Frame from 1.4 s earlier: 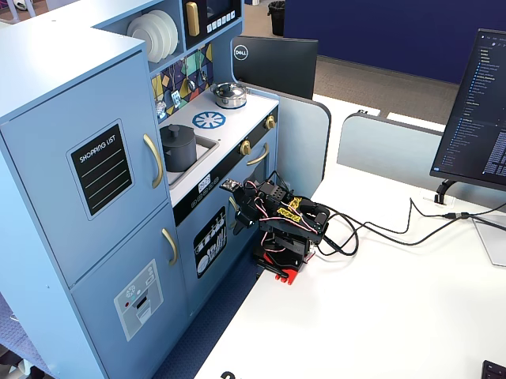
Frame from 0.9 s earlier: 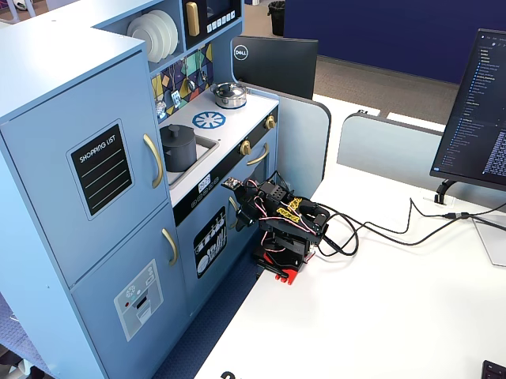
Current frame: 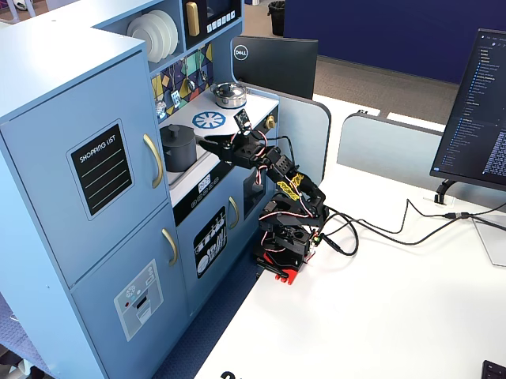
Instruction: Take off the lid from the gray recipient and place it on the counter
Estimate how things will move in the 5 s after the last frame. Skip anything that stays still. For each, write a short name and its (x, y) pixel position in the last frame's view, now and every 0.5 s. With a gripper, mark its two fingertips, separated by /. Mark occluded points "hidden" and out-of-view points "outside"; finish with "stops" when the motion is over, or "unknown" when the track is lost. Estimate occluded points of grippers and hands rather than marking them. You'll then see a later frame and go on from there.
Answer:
gray lid: (176, 134) (176, 134) (176, 134) (176, 134) (176, 134) (183, 123) (204, 115) (224, 117) (223, 125) stops
black robot gripper: (198, 143)/(204, 137) (184, 140)/(194, 133) (173, 137)/(187, 130) (168, 135)/(180, 128) (167, 135)/(175, 129) (176, 123)/(181, 118) (197, 112)/(202, 110) (219, 112)/(224, 110) (216, 122)/(222, 120) (215, 130)/(224, 126) (217, 155)/(224, 152)

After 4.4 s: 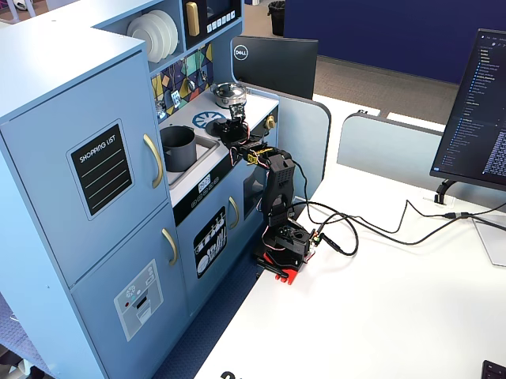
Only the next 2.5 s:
black robot gripper: (214, 125)/(224, 121) (217, 150)/(224, 147) (219, 175)/(224, 172) (221, 205)/(223, 202) (228, 228)/(229, 226) (237, 232)/(239, 231)

